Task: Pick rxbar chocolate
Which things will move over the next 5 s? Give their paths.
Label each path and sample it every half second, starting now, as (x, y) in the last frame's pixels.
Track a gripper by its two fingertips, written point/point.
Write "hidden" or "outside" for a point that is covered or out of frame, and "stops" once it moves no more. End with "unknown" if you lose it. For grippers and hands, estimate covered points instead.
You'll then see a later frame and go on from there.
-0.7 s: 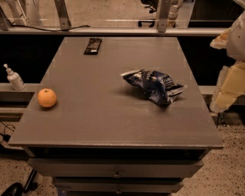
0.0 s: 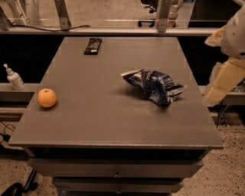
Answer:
robot gripper: (206, 103)/(206, 42) (186, 88)/(192, 33) (166, 73)/(177, 23) (152, 63)/(166, 18) (138, 67)/(156, 28) (117, 65)/(140, 35) (106, 64)/(131, 38) (99, 63)/(125, 39) (92, 62)/(119, 40) (90, 59)/(116, 38) (88, 57)/(112, 38)

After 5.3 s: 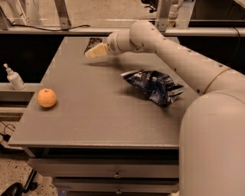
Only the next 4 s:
black chocolate RXBAR: (93, 46) (93, 46) (93, 46) (93, 46) (93, 43) (93, 41) (94, 41) (96, 39) (98, 37)
robot gripper: (86, 56)/(109, 38) (85, 56)/(108, 38) (85, 56)/(107, 39) (85, 54)/(105, 39) (90, 49)/(103, 39) (95, 43)/(101, 38) (95, 40)/(99, 37) (97, 33)/(100, 30) (99, 25)/(102, 23)

